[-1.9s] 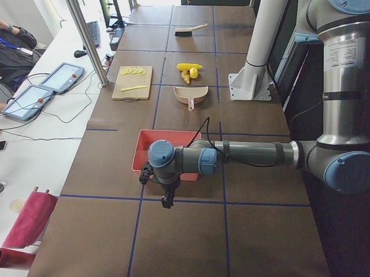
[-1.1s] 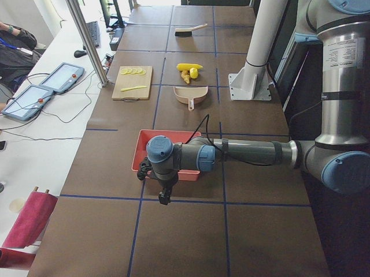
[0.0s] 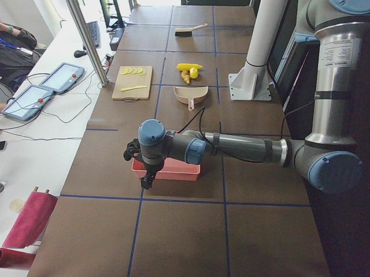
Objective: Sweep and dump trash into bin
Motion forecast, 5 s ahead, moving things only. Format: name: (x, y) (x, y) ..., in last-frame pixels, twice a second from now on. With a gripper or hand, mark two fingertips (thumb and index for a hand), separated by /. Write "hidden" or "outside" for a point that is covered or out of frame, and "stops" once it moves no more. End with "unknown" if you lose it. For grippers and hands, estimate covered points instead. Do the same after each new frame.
robot's left gripper: (150, 186)/(160, 169) (150, 184)/(161, 167) (150, 183)/(161, 167) (150, 183)/(161, 166) (150, 182)/(161, 166) (150, 182)/(161, 166) (150, 182)/(161, 165) (142, 167)/(155, 153) (145, 141)/(160, 131) (156, 109)/(172, 103) (172, 100)/(187, 97)
robot's right gripper: (189, 4)/outside (188, 6)/(187, 1) (190, 16)/(189, 11) (192, 27)/(191, 21) (196, 31)/(195, 26) (197, 31)/(197, 29) stops

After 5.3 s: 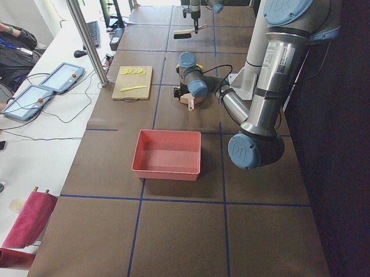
beige dustpan: (191, 95) (191, 95) (191, 95) (191, 95) (191, 95) (191, 95) (188, 92) (185, 90) (185, 91) (188, 92) (190, 93)
green-handled tool: hidden hidden hidden hidden hidden hidden hidden (45, 37) (63, 40) stops
hand (with wristwatch) on the left: outside outside outside outside outside outside outside (17, 38)/(24, 40) (33, 36)/(38, 39) (44, 32)/(49, 34) (56, 28)/(60, 28)
hand on the right: outside outside outside outside outside outside outside (44, 35)/(50, 36) (62, 38)/(69, 41) stops
robot's left gripper: (180, 99)/(195, 97) (185, 99)/(199, 97) (183, 100)/(197, 99) (186, 104)/(200, 102) (186, 107)/(200, 105) (188, 107)/(196, 106) (187, 105)/(192, 105) (183, 103)/(188, 104) (182, 104)/(186, 105) (184, 105)/(188, 105) (188, 104)/(193, 104)

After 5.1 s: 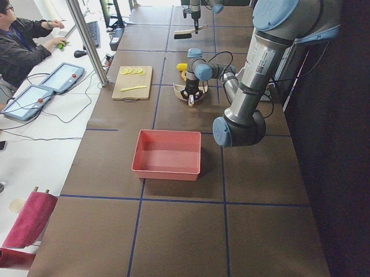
wooden hand brush: (187, 32) (188, 34) (188, 36) (189, 44) (190, 51) (192, 57) (192, 61) (193, 64) (193, 67) (194, 70) (194, 72)
yellow toy corn cob: (190, 67) (190, 67) (190, 67) (190, 67) (190, 67) (190, 67) (189, 68) (189, 70) (189, 73) (190, 76) (189, 78)
tan toy ginger root: (186, 76) (186, 76) (186, 76) (186, 76) (186, 76) (186, 76) (186, 76) (186, 78) (186, 80) (186, 83) (185, 85)
hand (with wristwatch) on the left: (59, 27)/(64, 27) (68, 27)/(75, 26) (77, 27)/(85, 25) (79, 27)/(89, 25) stops
hand on the right: (62, 39)/(68, 42) (71, 43)/(77, 46) (79, 47)/(85, 50) stops
robot's right gripper: (197, 33)/(197, 31) (197, 33)/(196, 31) (197, 36)/(197, 34) (198, 44)/(198, 42) (199, 52)/(199, 51) (201, 60)/(201, 58) (203, 63)/(203, 62) (203, 67)/(203, 65) (203, 70)/(203, 69) (205, 72)/(205, 70) (206, 75)/(206, 73)

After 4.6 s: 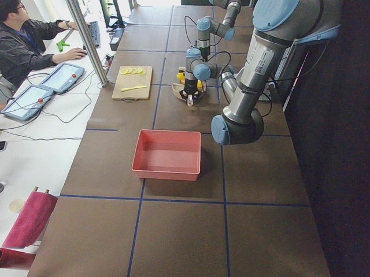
wooden hand brush: (194, 70) (194, 72) (194, 74) (194, 76) (193, 78) (193, 79) (193, 79) (194, 79) (194, 76) (193, 73) (192, 70)
yellow toy corn cob: (190, 76) (189, 78) (189, 80) stops
tan toy ginger root: (186, 84) (185, 86) (185, 88) stops
hand (with wristwatch) on the left: (79, 27)/(89, 25) (79, 27)/(89, 25) (79, 27)/(89, 25) (81, 27)/(90, 25) (86, 28)/(93, 26) (88, 28)/(95, 26) (88, 28)/(95, 26) (88, 28)/(95, 27) (84, 33)/(91, 32) (81, 32)/(90, 31) (82, 26)/(92, 23)
robot's right gripper: (205, 72)/(205, 71) (206, 75)/(206, 73) (205, 77)/(205, 76) (204, 80)/(205, 78) (205, 82)/(205, 80) (205, 82)/(205, 80) (205, 82)/(205, 81) (205, 82)/(206, 80) (206, 79)/(206, 78) (206, 74)/(206, 73) (204, 72)/(204, 70)

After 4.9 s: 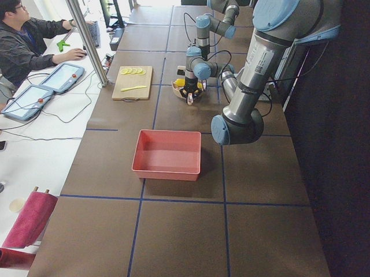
beige dustpan: (189, 91) (188, 89) (187, 88) (185, 86) (180, 86) (172, 86) (164, 94) (159, 109) (156, 127) (154, 144) (151, 150)
yellow toy corn cob: (188, 83) (187, 81) (186, 80) (183, 78) (178, 77) (170, 77) (167, 83) hidden hidden hidden (149, 143)
yellow oval toy potato: (196, 88) (195, 87) (195, 85) hidden hidden hidden hidden hidden hidden hidden (162, 150)
tan toy ginger root: (184, 89) (184, 88) (183, 87) hidden hidden hidden hidden hidden hidden hidden (140, 149)
robot's left gripper: (187, 102)/(192, 102) (187, 102)/(192, 102) (186, 100)/(191, 100) (186, 99)/(190, 99) (182, 98)/(187, 97) (173, 100)/(178, 99) (163, 111)/(168, 110) (153, 129)/(159, 129) (149, 152)/(155, 153) (152, 166)/(158, 166) (147, 171)/(154, 172)
robot's right gripper: (204, 72)/(205, 70) (204, 72)/(204, 70) (202, 70)/(203, 68) stops

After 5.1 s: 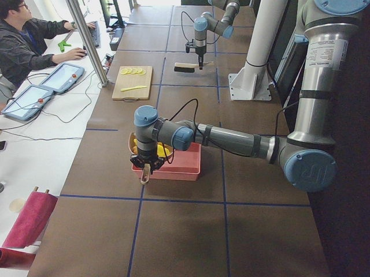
beige dustpan: (151, 152) (157, 155) (164, 158) (164, 162) (163, 165) (162, 167) (161, 167) (160, 166) (159, 165) (158, 160) (158, 154)
yellow toy corn cob: (149, 143) (162, 143) (174, 144) stops
yellow oval toy potato: (162, 151) (170, 152) (177, 153) (187, 156) (192, 158) stops
tan toy ginger root: (140, 149) (149, 151) (158, 152) (165, 154) (169, 156) (168, 158) stops
robot's left gripper: (145, 172)/(152, 173) (146, 177)/(153, 179) (149, 175)/(155, 177) (147, 175)/(154, 178) (144, 177)/(150, 179) (142, 177)/(149, 180) (139, 177)/(145, 180) (135, 174)/(142, 177) (134, 170)/(140, 173) (134, 168)/(141, 171) (139, 161)/(146, 163)

